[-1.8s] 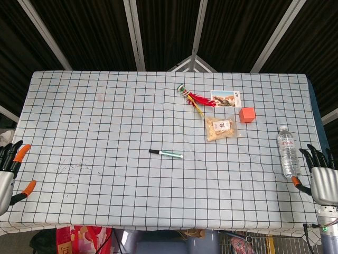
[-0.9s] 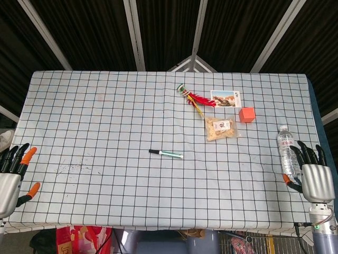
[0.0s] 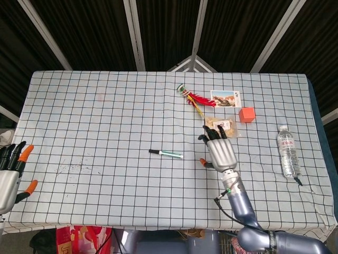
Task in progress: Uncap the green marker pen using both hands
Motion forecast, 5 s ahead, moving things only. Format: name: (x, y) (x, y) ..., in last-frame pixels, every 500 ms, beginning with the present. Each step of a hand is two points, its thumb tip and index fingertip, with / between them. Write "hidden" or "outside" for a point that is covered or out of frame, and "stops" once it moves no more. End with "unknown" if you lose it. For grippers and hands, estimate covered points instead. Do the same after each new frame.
green marker pen: (168, 154) (168, 154) (168, 154) (168, 154) (169, 154) (170, 154) (170, 155) (170, 155) (169, 154) (175, 152) (182, 153)
black pen cap: (154, 151) (154, 151) (154, 151) (154, 151) (155, 152) (156, 153) (155, 154) (156, 154) (154, 153) (159, 152) (165, 153)
left robot hand: (36, 181)/(32, 146) (34, 178)/(31, 143) (33, 176)/(30, 141) (31, 176)/(28, 142) (32, 177)/(29, 143) (34, 176)/(31, 143) (34, 177)/(31, 143) (34, 176)/(31, 143) (34, 176)/(32, 143) (50, 173)/(50, 141) (78, 168)/(81, 141)
right robot hand: (201, 159)/(199, 139) (176, 160)/(173, 144) (173, 161)/(171, 149) (171, 158)/(170, 150) (172, 157)/(172, 150) (173, 157)/(173, 151) (173, 157)/(173, 152) (173, 157)/(174, 152) (172, 157)/(172, 151) (178, 155)/(179, 150) (186, 156)/(187, 150)

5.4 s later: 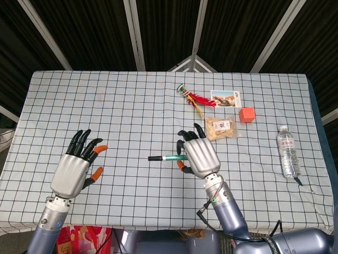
green marker pen: (175, 158) (166, 161) (165, 161) (166, 160) (166, 160) (166, 160) (165, 161) (167, 160) (174, 160) (181, 161) (178, 165)
black pen cap: (155, 158) (145, 161) (145, 161) (145, 161) (146, 161) (146, 161) (145, 160) (144, 159) (130, 158) (117, 158) (121, 161)
left robot hand: (101, 168)/(106, 147) (122, 165)/(126, 150) (134, 165)/(139, 153) (139, 166)/(143, 156) (143, 165)/(146, 157) (145, 164)/(146, 160) (143, 163)/(144, 158) (141, 162)/(142, 158) (128, 161)/(128, 157) (114, 161)/(115, 156) (119, 164)/(119, 159)
right robot hand: (179, 161)/(179, 154) (169, 164)/(169, 157) (168, 164)/(168, 157) (169, 164)/(169, 157) (169, 164)/(169, 157) (169, 164)/(169, 157) (168, 164)/(168, 157) (170, 164)/(170, 157) (176, 164)/(176, 157) (182, 165)/(182, 158) (181, 169)/(181, 163)

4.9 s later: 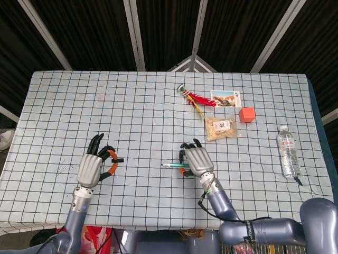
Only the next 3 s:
black pen cap: (118, 160) (131, 162) stops
left robot hand: (116, 164)/(116, 159) (129, 165)/(130, 159) (129, 167)/(132, 148) (118, 164)/(116, 138) (86, 156)/(80, 130) (81, 156)/(75, 130) (58, 163)/(53, 137)
right robot hand: (181, 169)/(181, 162) (179, 170)/(179, 164) (178, 170)/(177, 164) (178, 170)/(177, 164) (178, 170)/(177, 163) (180, 171)/(176, 155) (213, 162)/(208, 146)

